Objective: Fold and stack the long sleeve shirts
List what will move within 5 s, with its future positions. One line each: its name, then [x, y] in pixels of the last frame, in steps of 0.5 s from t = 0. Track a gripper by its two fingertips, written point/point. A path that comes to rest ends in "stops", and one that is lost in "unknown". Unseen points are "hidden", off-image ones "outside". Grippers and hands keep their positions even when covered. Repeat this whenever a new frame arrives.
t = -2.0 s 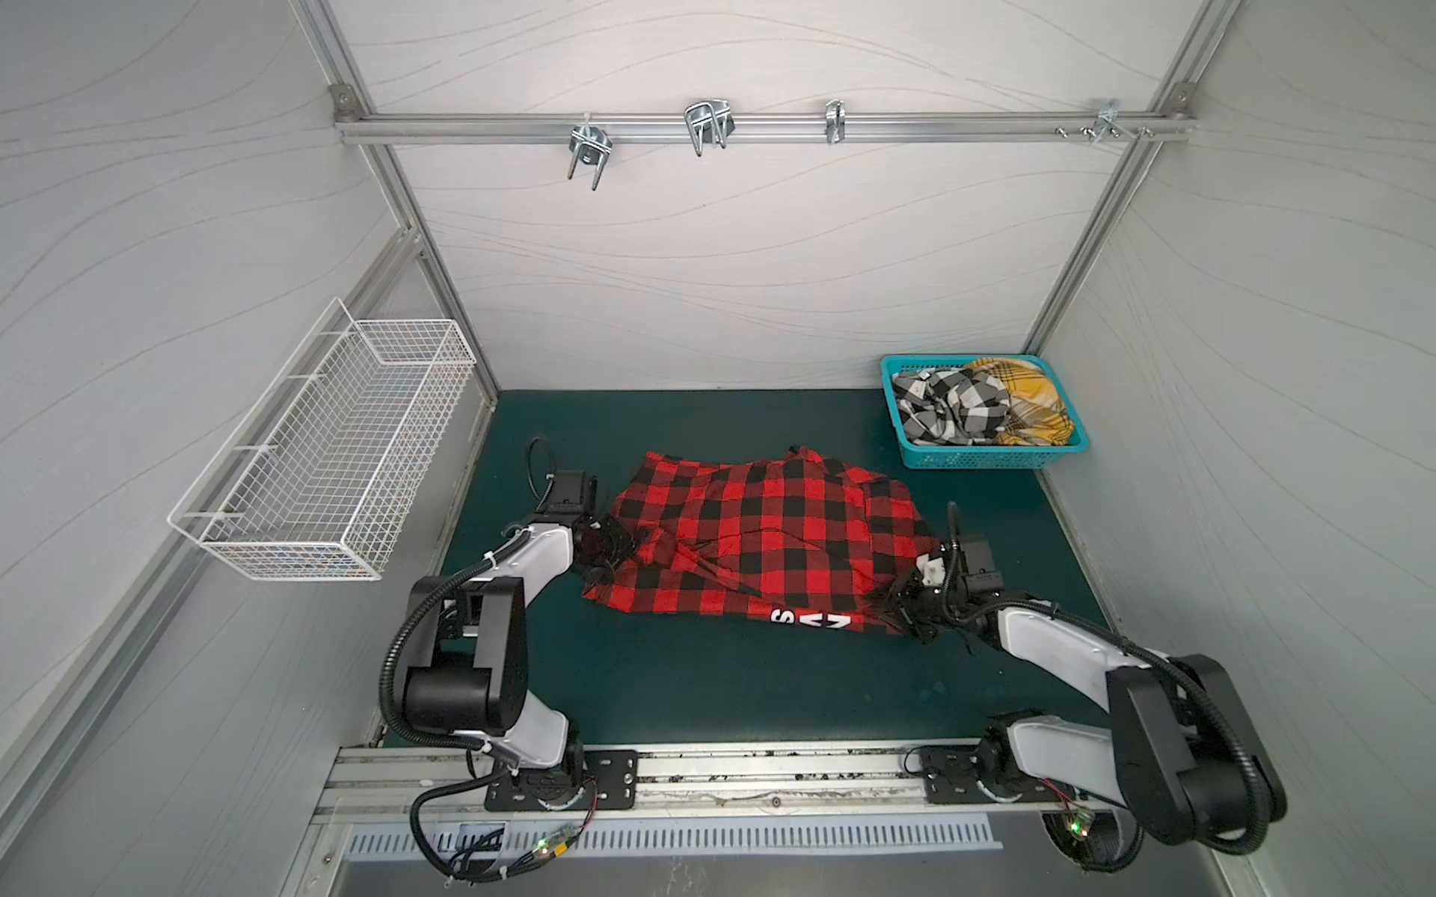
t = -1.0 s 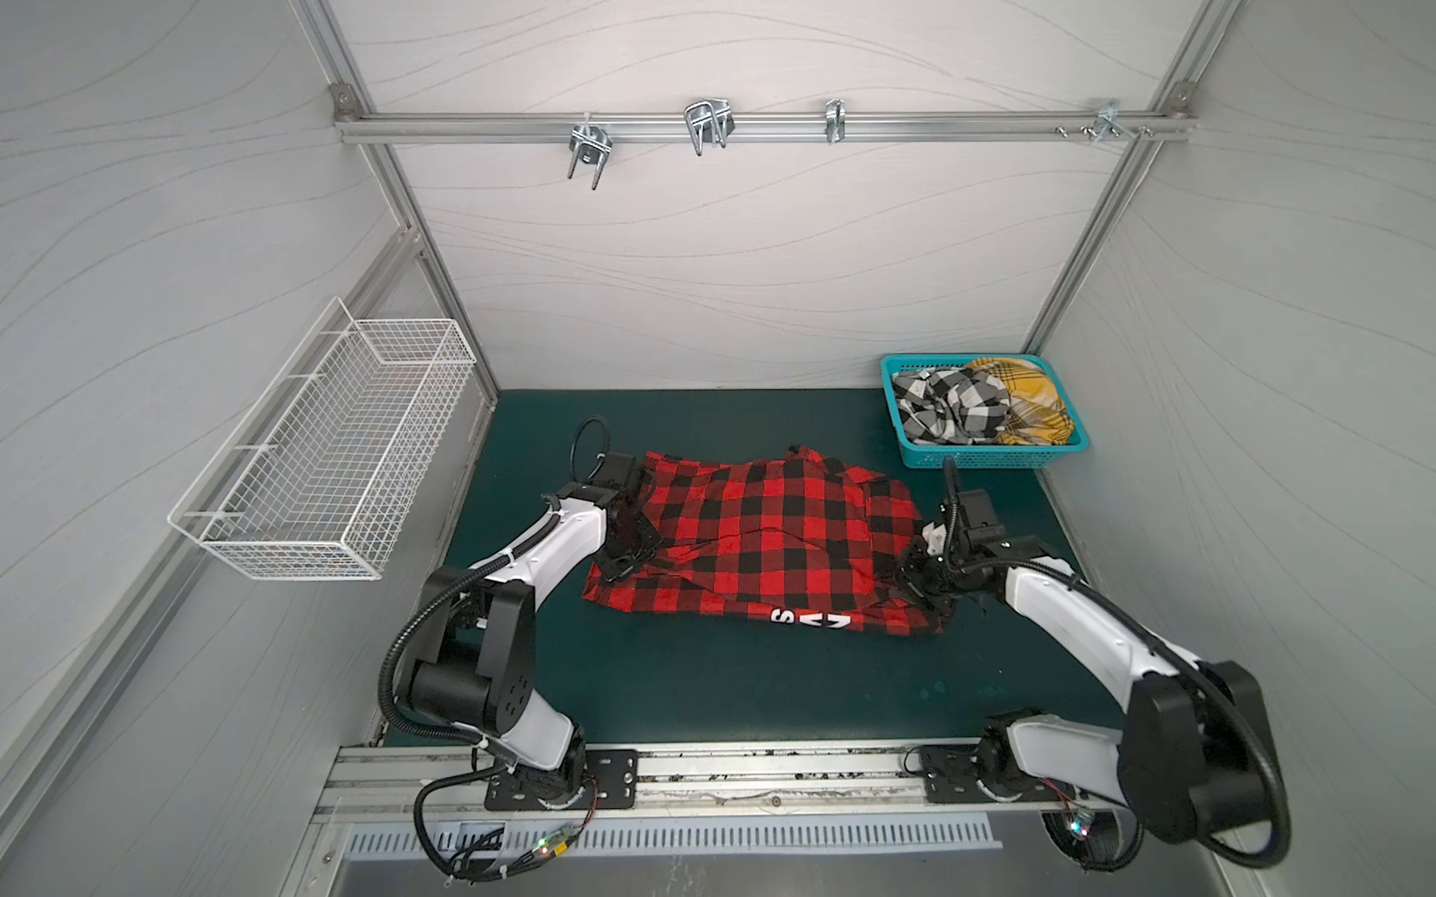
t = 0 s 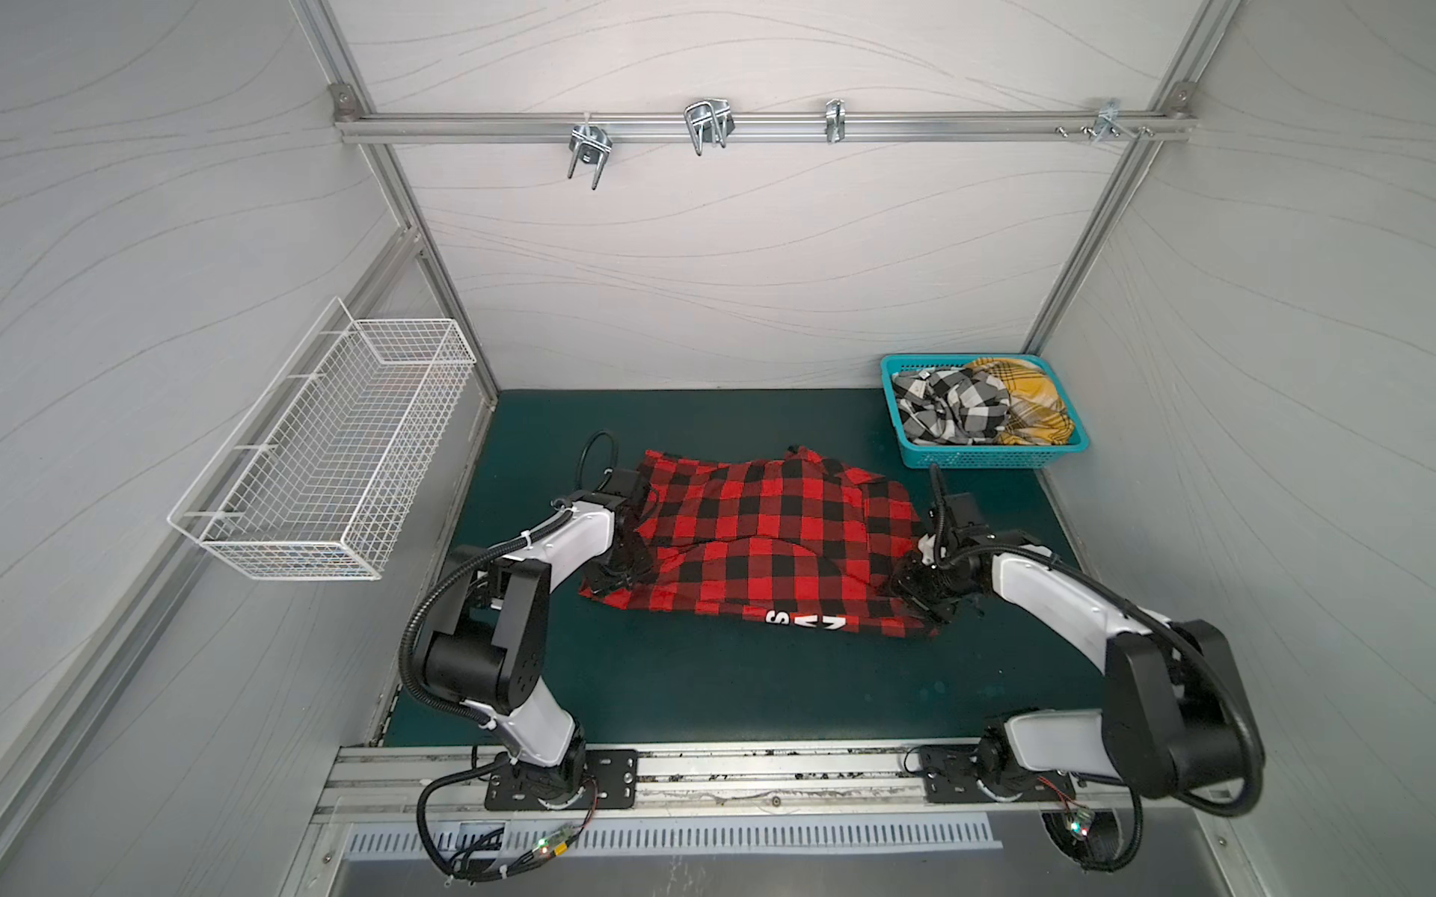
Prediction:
red and black plaid shirt: [763, 545] [763, 545] [743, 561] [743, 561] [743, 561] [743, 561] [743, 561] [742, 564] [740, 571] stops
left gripper: [644, 572]/[615, 590] [644, 556]/[617, 572] [619, 608]/[595, 628] [621, 522]/[588, 540] [633, 481]/[602, 499] [636, 462]/[604, 481] [634, 470]/[600, 490] [628, 488]/[602, 504] [622, 506]/[606, 517] [622, 515]/[606, 526] [621, 523]/[605, 534]
right gripper: [895, 585]/[922, 614] [866, 576]/[895, 597] [837, 610]/[866, 626] [837, 558]/[870, 575] [858, 502]/[888, 525] [853, 462]/[882, 484] [849, 468]/[874, 484] [845, 498]/[860, 508] [832, 521]/[848, 531] [831, 512]/[848, 525] [831, 503]/[848, 518]

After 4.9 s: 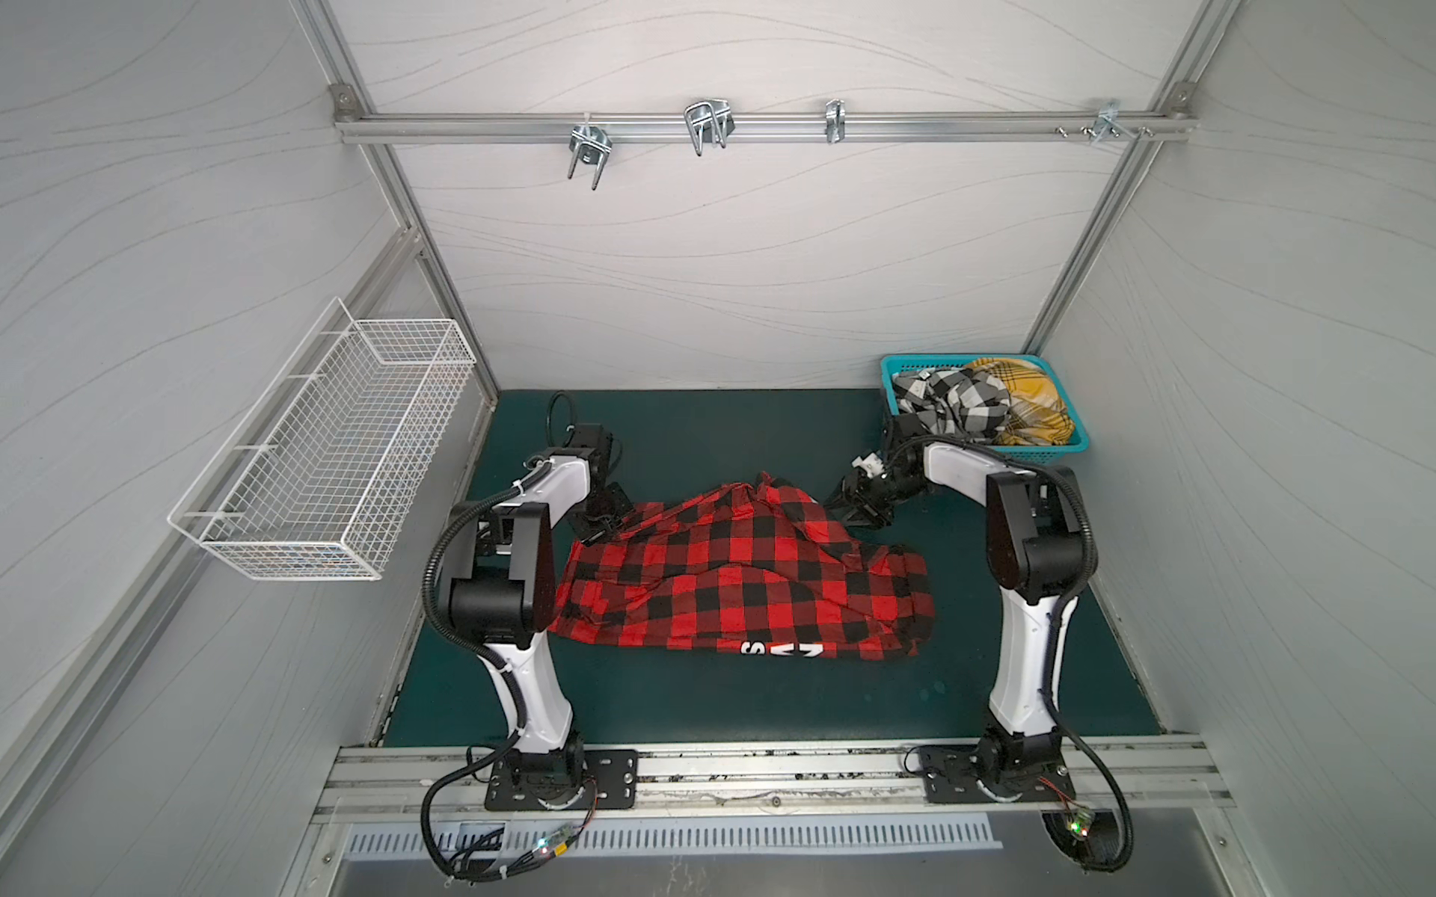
left gripper: [622, 523]/[606, 534] [620, 523]/[603, 535] [620, 525]/[599, 541] [622, 504]/[601, 520] [618, 461]/[609, 468] [603, 493]/[591, 503] [593, 513]/[582, 524] [586, 509]/[575, 520] [592, 532]/[574, 551] [624, 498]/[595, 520] [631, 520]/[602, 543]
right gripper: [830, 505]/[848, 520] [833, 499]/[847, 509] [845, 487]/[856, 493] [861, 472]/[870, 478] [859, 471]/[868, 478] [860, 497]/[869, 504] [861, 527]/[870, 534] [857, 519]/[866, 526] [855, 531]/[874, 544] [859, 458]/[888, 478] [847, 461]/[871, 477]

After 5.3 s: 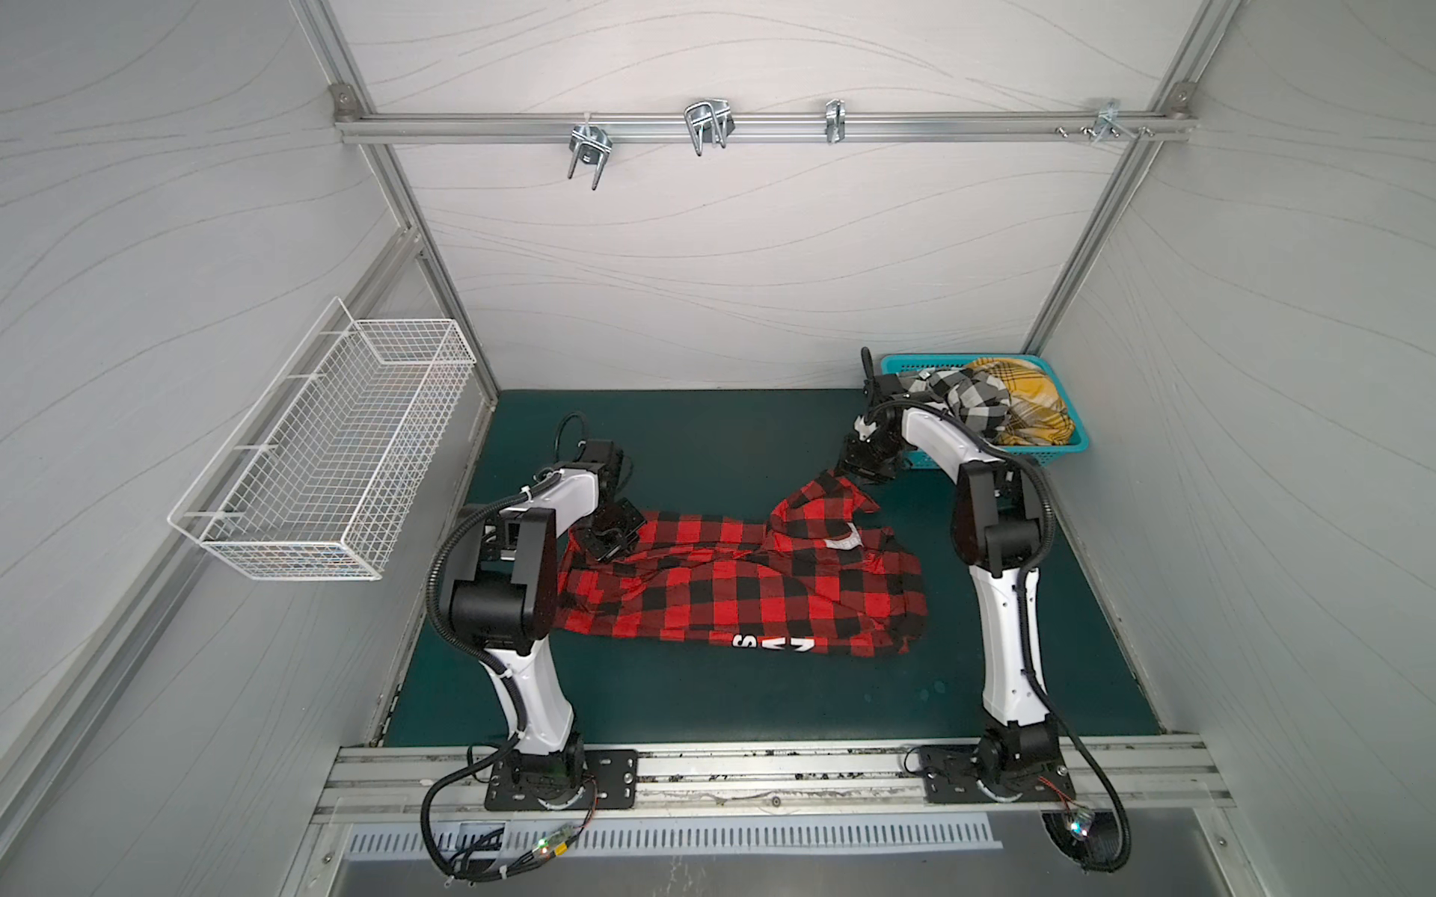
left gripper: [635, 536]/[606, 558] [634, 536]/[607, 558] [633, 536]/[608, 556] [633, 536]/[608, 556] [676, 523]/[647, 541] [711, 514]/[678, 529] [742, 488]/[717, 505] [780, 483]/[763, 500] [794, 511]/[776, 523] [762, 497]/[749, 509] [727, 480]/[719, 491]
right gripper: [839, 466]/[859, 480] [838, 458]/[852, 466] [841, 433]/[850, 440] [803, 558]/[817, 567] [807, 541]/[827, 552] [811, 527]/[835, 540] [810, 516]/[829, 529] [808, 512]/[827, 527] [810, 507]/[830, 523] [832, 519]/[851, 537] [855, 533]/[873, 552]

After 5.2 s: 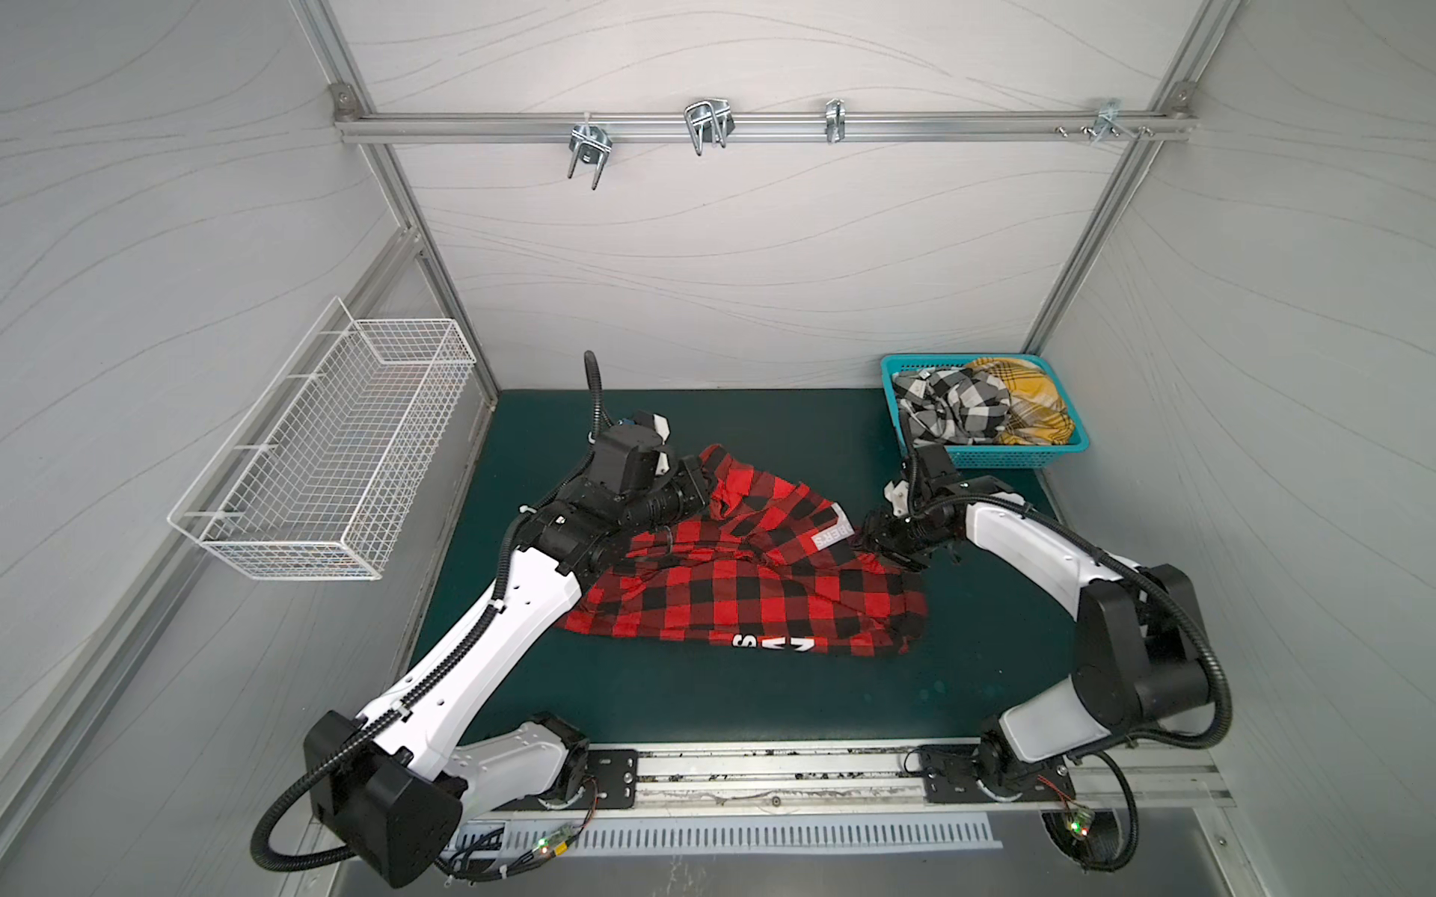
left gripper: [714, 473]/[707, 484] [732, 454]/[726, 466] [750, 434]/[746, 447] [711, 460]/[705, 473] [672, 496]/[664, 508] [661, 495]/[652, 506] [651, 492]/[642, 503] [638, 517]/[621, 535] [642, 531]/[619, 552] [657, 547]/[637, 565] [675, 574]/[660, 588]
right gripper: [864, 538]/[882, 558] [858, 536]/[879, 557] [853, 534]/[875, 556] [856, 538]/[878, 558] [857, 540]/[880, 558] [852, 532]/[876, 549] [848, 531]/[873, 545] [844, 532]/[870, 547] [845, 580]/[866, 594] [836, 563]/[850, 575] [817, 480]/[828, 491]

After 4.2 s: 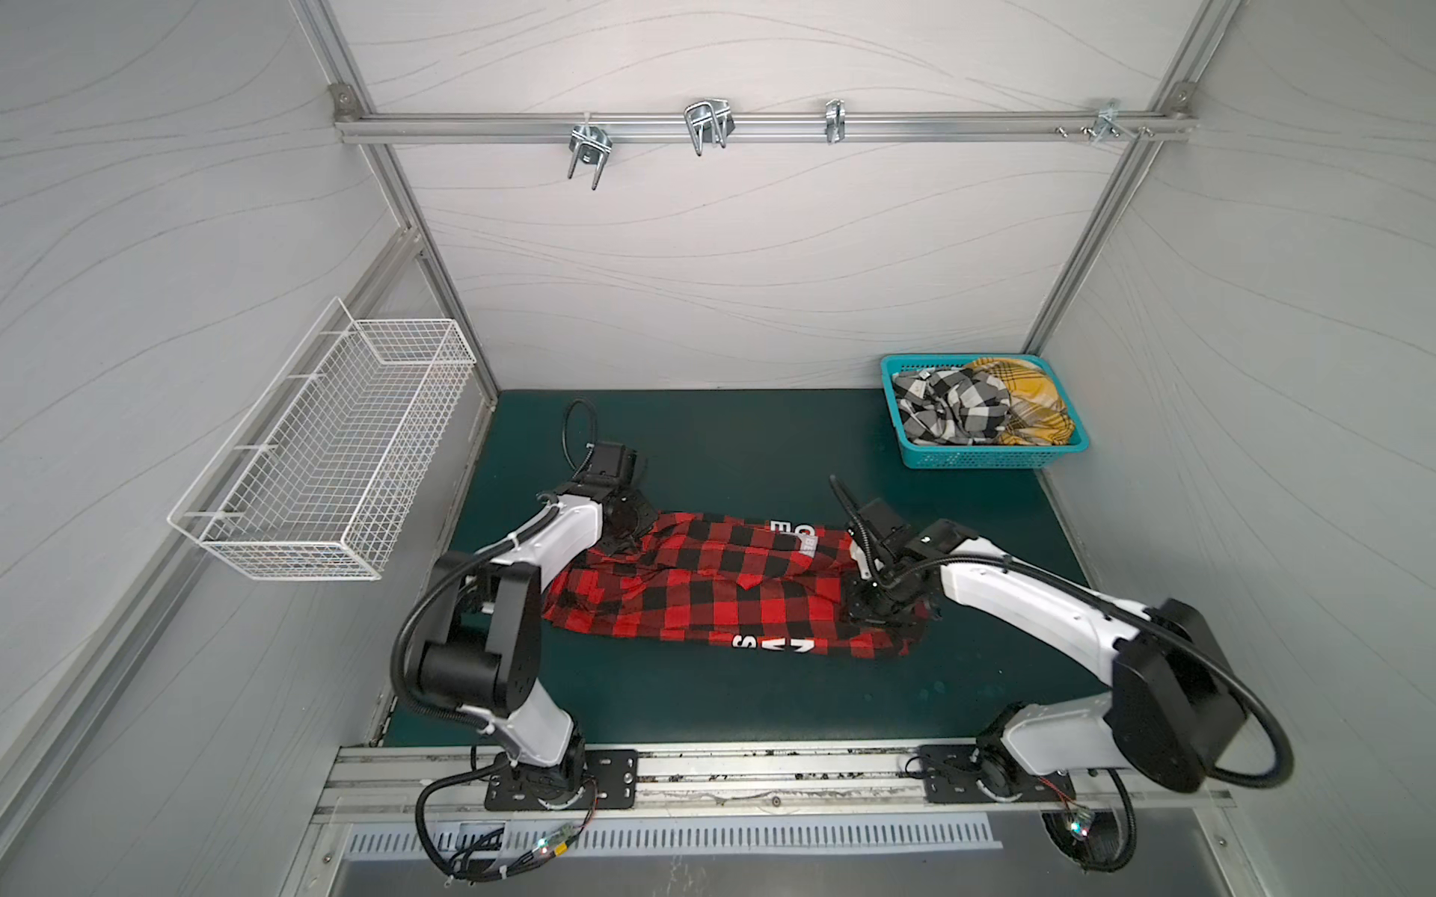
red and black plaid shirt: [734, 583] [727, 568] [731, 551] [751, 533] [766, 521] stops
left gripper: [646, 531]/[624, 552] [664, 558]/[646, 574] [684, 572]/[670, 586] [707, 566]/[694, 581] [712, 563]/[696, 584] [697, 568]/[673, 597] [691, 582]/[669, 611] [691, 605]/[669, 630] stops
right gripper: [848, 612]/[864, 626] [828, 530]/[841, 542] [812, 492]/[823, 503] [799, 521]/[812, 532] [794, 553]/[810, 566] [782, 574]/[805, 587] [751, 571]/[778, 582] [747, 579]/[774, 590] [743, 578]/[769, 589] [736, 601]/[758, 614] [738, 603]/[754, 614]

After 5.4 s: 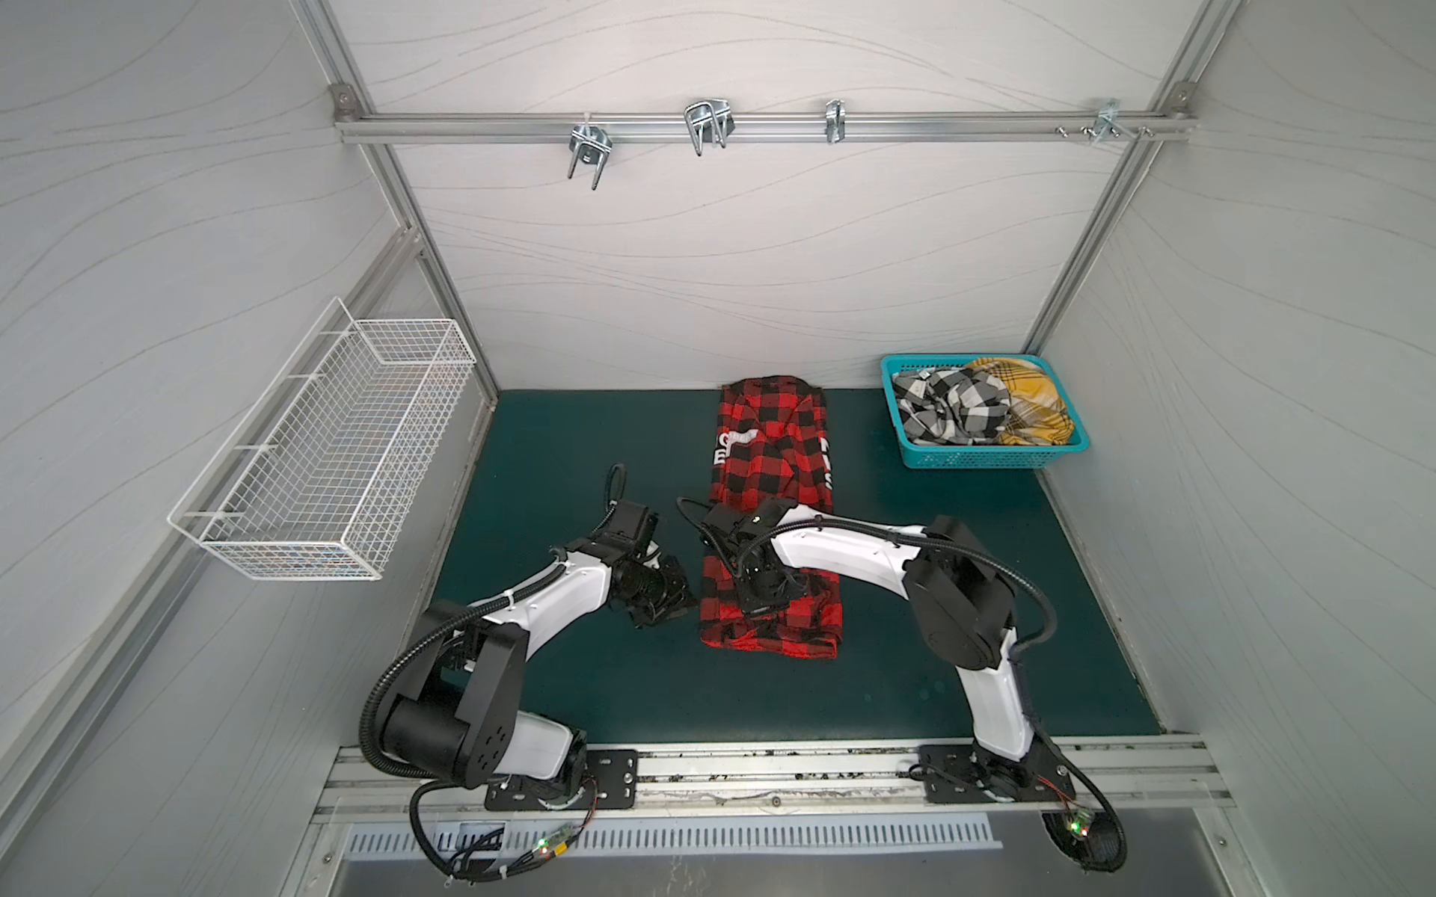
left gripper: [691, 592]/[666, 621] [700, 597]/[675, 623] [707, 592]/[684, 626] [718, 583]/[700, 619] [727, 581]/[709, 617] [727, 581]/[709, 617] [729, 584]/[712, 617] [734, 590]/[718, 617] [734, 593]/[717, 619] [734, 596]/[716, 621] [734, 605]/[725, 617]
right gripper: [745, 603]/[761, 614] [772, 605]/[792, 617] [855, 581]/[880, 601] [857, 588]/[873, 619] [841, 592]/[859, 623] [850, 583]/[868, 617] [852, 592]/[867, 624] [839, 597]/[853, 626] [836, 600]/[849, 625] stops

